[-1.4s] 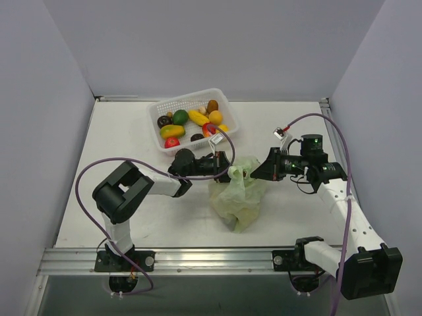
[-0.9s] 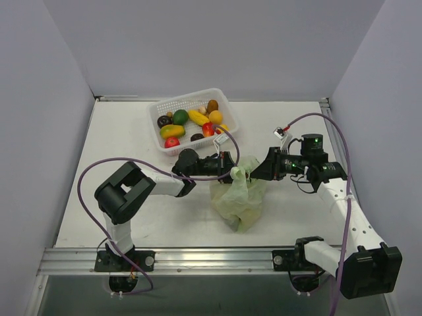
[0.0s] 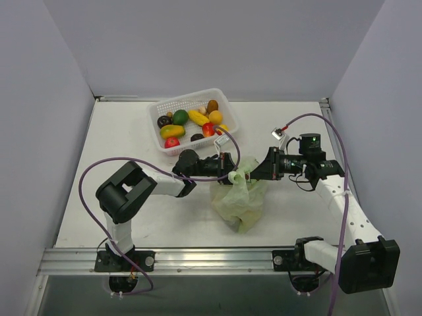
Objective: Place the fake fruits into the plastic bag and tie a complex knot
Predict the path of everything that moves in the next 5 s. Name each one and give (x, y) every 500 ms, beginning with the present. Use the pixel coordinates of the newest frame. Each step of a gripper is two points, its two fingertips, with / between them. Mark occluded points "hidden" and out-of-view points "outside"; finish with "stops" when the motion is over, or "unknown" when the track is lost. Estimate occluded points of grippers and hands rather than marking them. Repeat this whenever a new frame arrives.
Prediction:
light green plastic bag: (239, 196) (239, 194) (240, 194) (241, 194) (241, 194) (239, 193) (238, 193) (236, 192) (230, 192) stops
robot's left gripper: (251, 181)/(251, 181) (213, 164)/(216, 169) (214, 164)/(214, 186) (236, 179)/(232, 201) (224, 180)/(224, 180) (204, 171)/(204, 171) (193, 180)/(193, 180) (189, 175)/(189, 175) (187, 184)/(187, 184) (179, 178)/(181, 183) (178, 154)/(187, 171)
robot's right gripper: (249, 176)/(249, 176) (251, 176)/(252, 176) (252, 180)/(253, 179) (253, 180)/(254, 179) (257, 181)/(258, 180) (270, 177)/(271, 176) (280, 183)/(281, 181) (283, 182)/(284, 180) (285, 190)/(286, 189) (296, 189)/(303, 181) (247, 188)/(257, 167)

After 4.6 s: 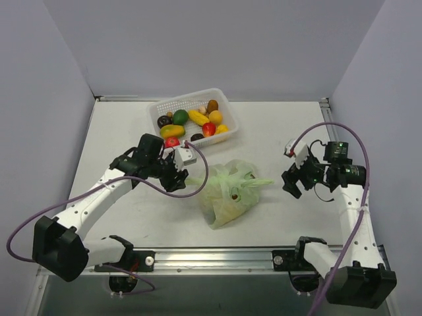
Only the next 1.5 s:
robot's left gripper: (181, 175)/(185, 186) (174, 149)/(185, 166) (158, 162)/(174, 167) (152, 169)/(169, 174)
robot's right gripper: (284, 187)/(297, 170) (238, 187)/(248, 167) (222, 194)/(231, 172) (224, 191)/(236, 169)

